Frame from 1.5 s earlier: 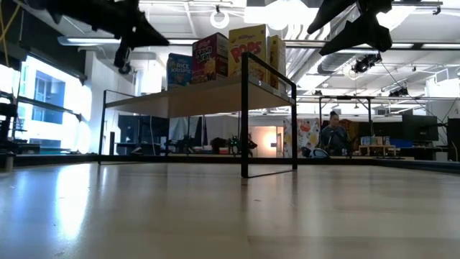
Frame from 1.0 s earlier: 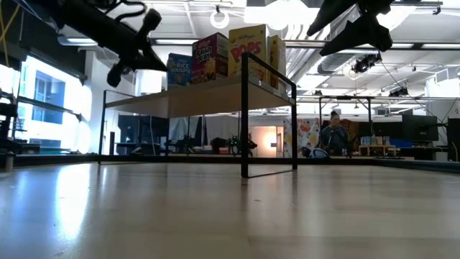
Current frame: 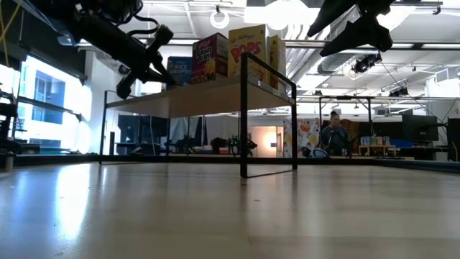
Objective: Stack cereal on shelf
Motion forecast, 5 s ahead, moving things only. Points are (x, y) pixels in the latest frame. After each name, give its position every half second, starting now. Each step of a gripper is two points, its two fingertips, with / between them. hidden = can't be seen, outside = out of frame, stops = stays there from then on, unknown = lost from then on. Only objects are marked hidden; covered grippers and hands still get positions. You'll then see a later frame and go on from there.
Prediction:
robot's left gripper: (175, 81)/(175, 81) (173, 83)/(173, 83) (173, 79)/(173, 79) (162, 60)/(162, 60) (140, 10)/(139, 5) outside outside outside outside outside outside
robot's right gripper: (307, 35)/(320, 54) (307, 35)/(320, 54) (307, 35)/(320, 54) (308, 36)/(321, 55) (308, 35)/(321, 55) (308, 35)/(322, 56) (310, 35)/(324, 56) (327, 52)/(339, 70) stops

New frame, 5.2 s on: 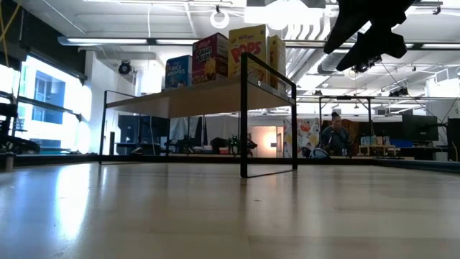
blue Rice Krispies box: hidden hidden hidden hidden (76, 22) (119, 32) (156, 55) (163, 68) (164, 70) stops
robot's left gripper: outside outside outside outside outside (137, 1)/outside (160, 44)/(151, 42) (164, 57)/(156, 55) (164, 58)/(154, 57) (163, 53)/(152, 53) (164, 30)/(157, 30)

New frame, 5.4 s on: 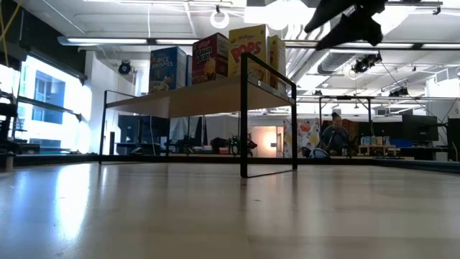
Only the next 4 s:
robot's left gripper: outside outside outside (130, 15)/(130, 15) (117, 24)/(117, 24) (120, 38)/(120, 38) (120, 49)/(120, 49) (117, 59)/(117, 59) (117, 59)/(117, 58)
robot's right gripper: (305, 32)/(315, 49) (303, 21)/(306, 28) outside outside (335, 2)/(335, 2) (343, 53)/(343, 53) (355, 71)/(355, 71) (353, 79)/(353, 79) (356, 66)/(356, 66)

